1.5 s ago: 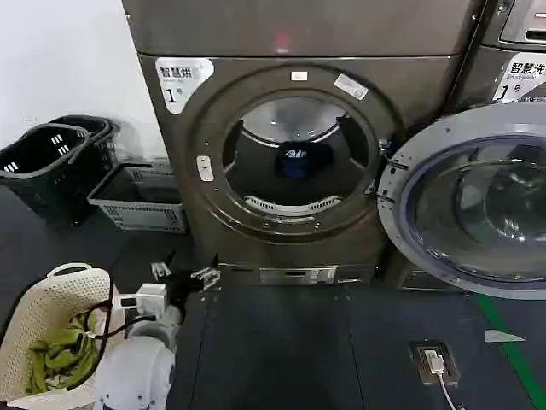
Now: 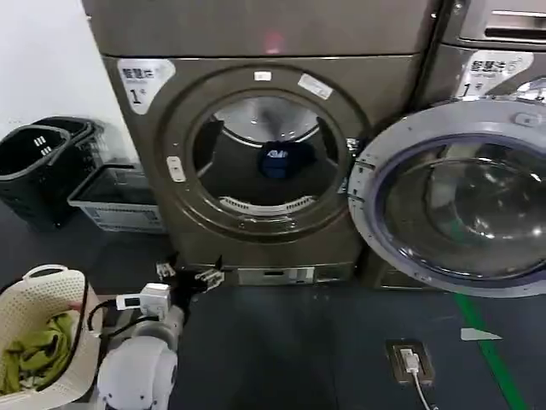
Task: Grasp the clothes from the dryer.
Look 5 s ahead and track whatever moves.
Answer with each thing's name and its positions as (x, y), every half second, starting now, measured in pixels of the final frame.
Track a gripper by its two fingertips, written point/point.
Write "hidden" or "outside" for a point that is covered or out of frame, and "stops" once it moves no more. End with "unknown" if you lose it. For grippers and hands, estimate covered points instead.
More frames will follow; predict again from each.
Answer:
dark blue garment: (287, 160) (277, 160) (268, 160) (262, 161) (259, 162) (256, 163) (253, 166) (252, 171) (251, 177) (252, 184) (249, 194)

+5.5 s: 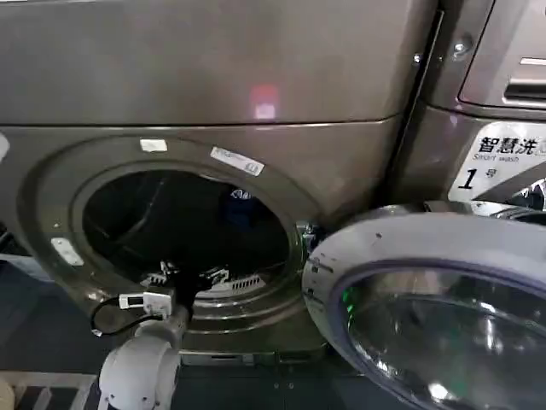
robot gripper: (183, 250)/(226, 254) (183, 250)/(227, 253) (184, 249)/(227, 252) (186, 248)/(229, 252) (191, 247)/(231, 250) (200, 241)/(234, 245) (200, 234)/(232, 237) (193, 231)/(222, 234) (195, 228)/(222, 231) (193, 226)/(219, 229) (189, 223)/(215, 226)

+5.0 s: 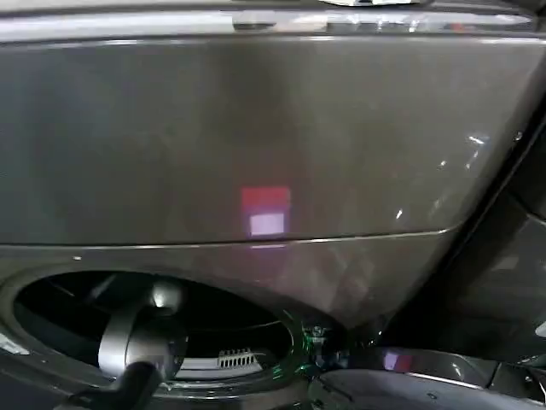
robot gripper: (189, 223)/(215, 226) (186, 224)/(210, 227) (189, 225)/(204, 228) (193, 226)/(198, 227) (193, 226)/(197, 227) (193, 225)/(197, 226) (198, 225)/(203, 226) (204, 226)/(208, 227) (207, 227)/(211, 228) stops

